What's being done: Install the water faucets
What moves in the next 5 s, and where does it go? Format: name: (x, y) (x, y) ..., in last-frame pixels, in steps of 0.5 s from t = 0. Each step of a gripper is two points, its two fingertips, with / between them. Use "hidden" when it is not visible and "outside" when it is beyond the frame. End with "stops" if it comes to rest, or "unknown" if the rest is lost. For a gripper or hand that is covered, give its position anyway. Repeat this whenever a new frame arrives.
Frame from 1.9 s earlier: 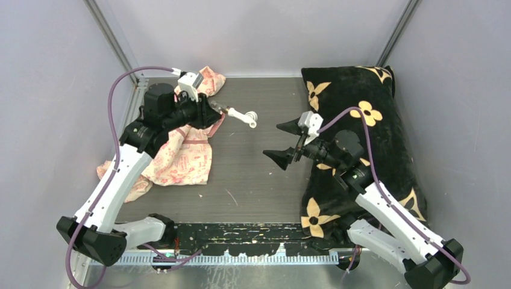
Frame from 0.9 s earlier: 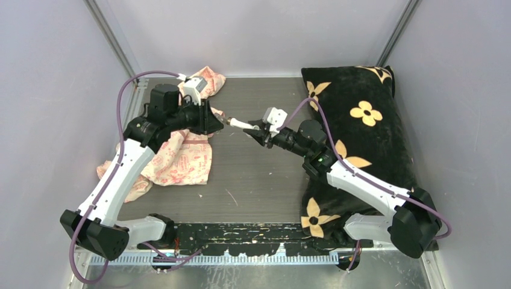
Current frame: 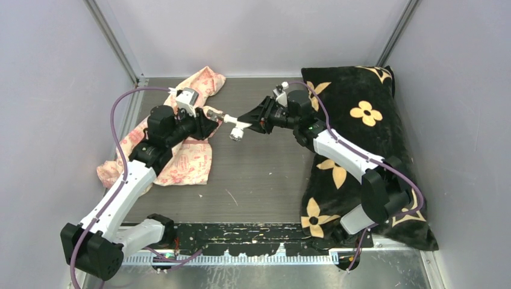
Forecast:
white plastic faucet: (239, 127) (247, 132) (248, 130) (249, 129) (249, 132) (248, 135) (246, 131) (242, 122) stops
metal tee fitting: (215, 117) (224, 118) (224, 117) (226, 117) (228, 120) (227, 123) (225, 123) (218, 117) (216, 116) (216, 112) (219, 111)
robot's left gripper: (213, 121)/(218, 123) (220, 122)/(225, 124) (220, 120)/(225, 121) (221, 115)/(226, 116) (223, 127)/(228, 128) (225, 127)/(229, 128) (223, 129)/(227, 131) (216, 121)/(221, 124) (210, 118)/(215, 121) (210, 120)/(215, 123) (217, 115)/(222, 117)
robot's right gripper: (238, 120)/(240, 124) (237, 110)/(243, 128) (262, 109)/(273, 123) (268, 143)/(282, 116) (250, 155)/(252, 128) (245, 143)/(247, 126) (240, 137)/(246, 127) (237, 120)/(243, 120) (230, 113)/(236, 123) (249, 114)/(262, 123) (267, 145)/(282, 127)

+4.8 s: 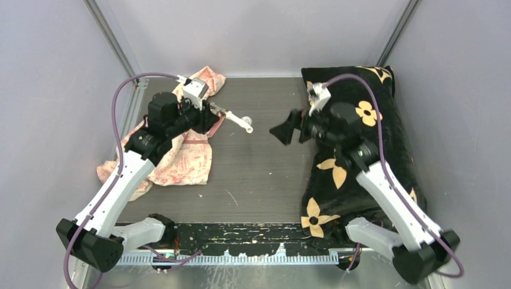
white plastic faucet: (240, 121) (245, 127) (246, 129) (246, 131) (245, 127) (243, 123) (247, 134) (245, 131) (247, 128) (247, 124) (245, 119)
metal tee fitting: (217, 109) (222, 115) (224, 118) (224, 119) (222, 115) (219, 111) (225, 119) (223, 117) stops
robot's left gripper: (213, 113)/(218, 116) (220, 122)/(224, 124) (221, 123)/(225, 125) (221, 123)/(226, 125) (221, 121)/(225, 123) (217, 115)/(222, 118) (221, 123)/(225, 126) (219, 121)/(223, 123) stops
robot's right gripper: (270, 130)/(288, 123) (245, 146)/(259, 126) (244, 131)/(248, 125) (244, 132)/(249, 126) (242, 126)/(246, 125) (238, 117)/(239, 122) (242, 110)/(245, 131) (252, 123)/(261, 138) (250, 139)/(259, 136) (234, 147)/(242, 140) (231, 132)/(240, 123)

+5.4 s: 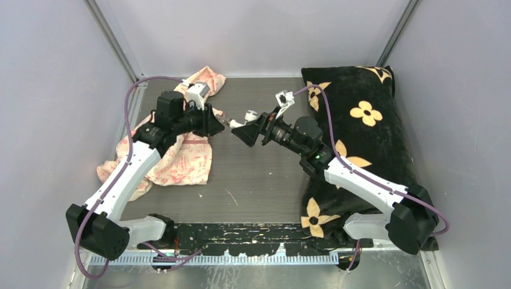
robot's right gripper: (233, 129)/(247, 123) (235, 123)/(250, 117) (234, 135)/(248, 130) (229, 148)/(240, 143) (222, 149)/(233, 140) (226, 127)/(241, 119) (232, 116)/(248, 113) (234, 120)/(251, 118) (229, 136)/(242, 134) (224, 140)/(237, 138) (222, 132)/(235, 135)

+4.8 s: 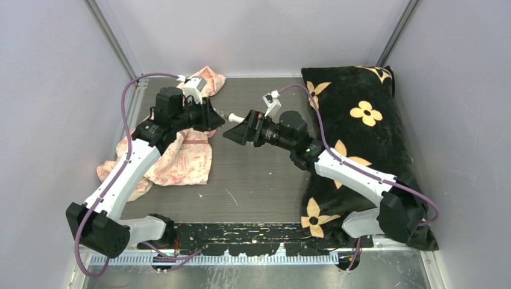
white plastic faucet: (243, 124) (240, 126) (242, 127) (244, 129) (245, 129) (245, 126) (245, 129) (242, 132) (241, 138) stops
metal tee fitting: (220, 115) (218, 117) (219, 117) (220, 118) (220, 119) (220, 118) (220, 119) stops
robot's right gripper: (223, 135)/(237, 135) (227, 138)/(241, 139) (247, 152)/(260, 129) (244, 151)/(250, 127) (240, 139)/(239, 125) (235, 131)/(240, 118) (236, 127)/(244, 122) (237, 119)/(245, 121) (239, 121)/(245, 130) (246, 114)/(258, 122) (236, 134)/(251, 136)

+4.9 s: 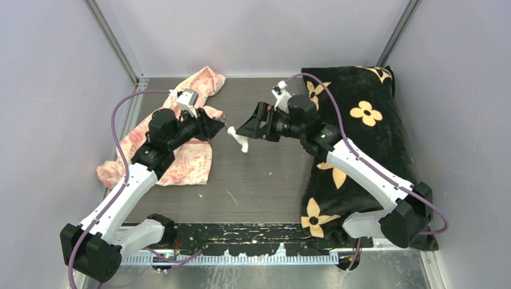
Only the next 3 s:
white plastic faucet: (240, 138) (238, 136) (237, 136) (258, 137) (267, 138) stops
metal tee fitting: (219, 121) (216, 121) (216, 123) hidden hidden (271, 124) (271, 124)
robot's left gripper: (218, 121)/(222, 122) (215, 121)/(220, 122) (213, 122)/(220, 123) (209, 111)/(228, 115) (206, 116)/(226, 118) (202, 115)/(223, 114) (184, 121)/(208, 115)
robot's right gripper: (238, 131)/(253, 134) (234, 129)/(241, 133) (233, 130)/(240, 133) (252, 129)/(260, 129) (255, 125)/(272, 123) (277, 88)/(301, 92) (307, 99)/(332, 105)

